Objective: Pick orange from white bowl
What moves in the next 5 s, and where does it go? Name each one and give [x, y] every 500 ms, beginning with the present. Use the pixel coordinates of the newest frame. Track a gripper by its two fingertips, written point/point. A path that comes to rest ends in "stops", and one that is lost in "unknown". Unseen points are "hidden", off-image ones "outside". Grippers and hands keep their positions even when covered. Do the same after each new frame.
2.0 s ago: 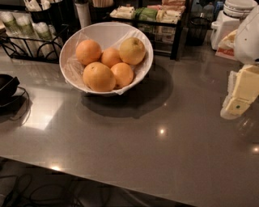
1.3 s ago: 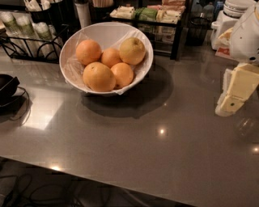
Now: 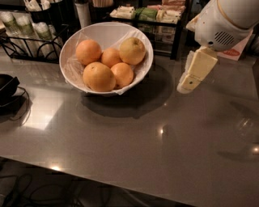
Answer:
robot gripper with cream fingers: [181, 91]/[187, 27] [159, 82]/[176, 35] [153, 78]/[172, 38] [145, 82]/[164, 46] [129, 89]/[147, 53] [121, 96]/[133, 47] [119, 99]/[122, 35] [114, 99]/[119, 37] [109, 99]/[116, 41] [104, 99]/[114, 45] [101, 100]/[111, 47]

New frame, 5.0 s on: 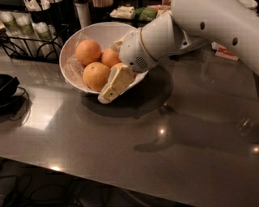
robot gripper with cream fingers: [101, 100]/[111, 47] [98, 95]/[106, 51] [97, 93]/[104, 51] [96, 88]/[101, 54] [93, 87]/[99, 55] [94, 90]/[100, 52] [91, 87]/[96, 56] [91, 88]/[96, 57] [93, 89]/[98, 60] [95, 90]/[101, 62] [96, 90]/[102, 63]

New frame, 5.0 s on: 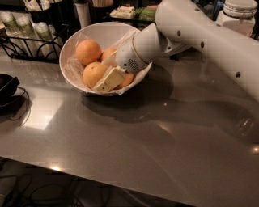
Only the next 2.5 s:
large orange: [101, 78] [101, 78] [101, 78] [101, 78] [101, 70] [101, 61]
robot gripper with cream fingers: [96, 90]/[102, 63] [97, 89]/[103, 66] [97, 88]/[104, 67] [97, 88]/[103, 67] [97, 81]/[104, 58] [98, 74]/[104, 50]

